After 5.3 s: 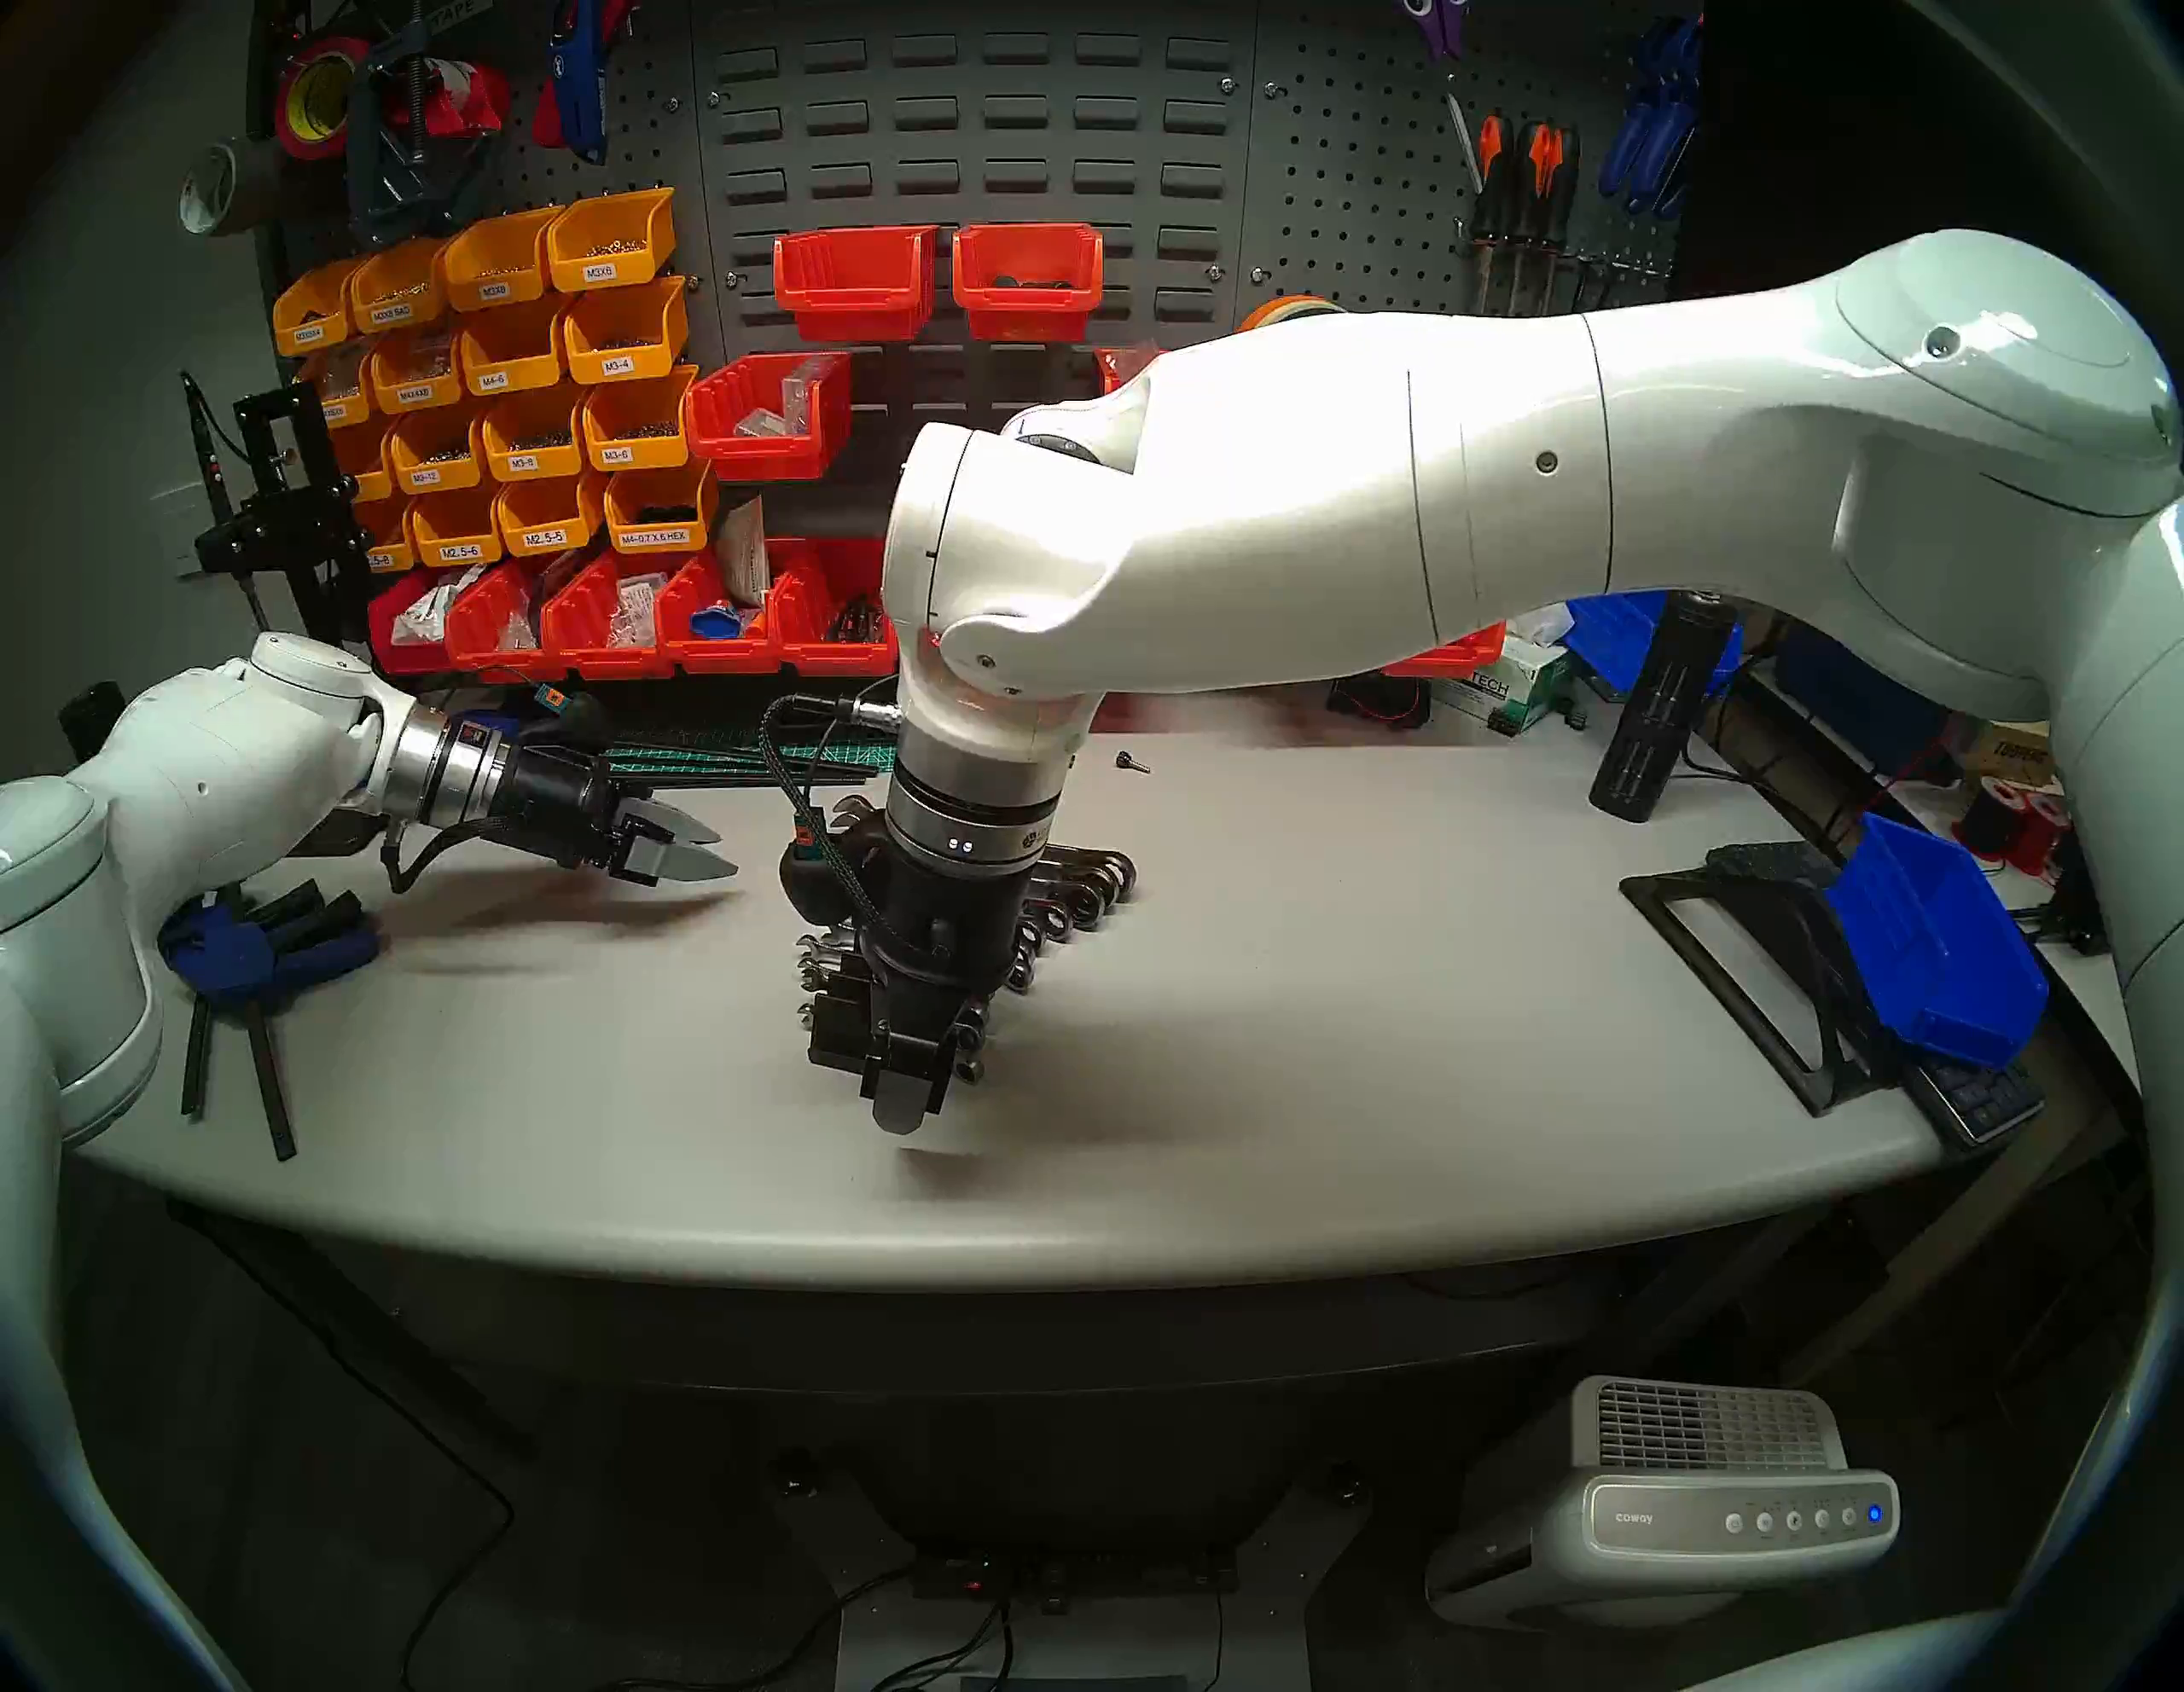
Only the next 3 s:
robot's right gripper: (941, 980)/(917, 1078) (948, 943)/(927, 1040) (983, 831)/(962, 925) (996, 692)/(973, 784) (1010, 580)/(975, 675) (1008, 589)/(956, 679) (1024, 602)/(959, 688)

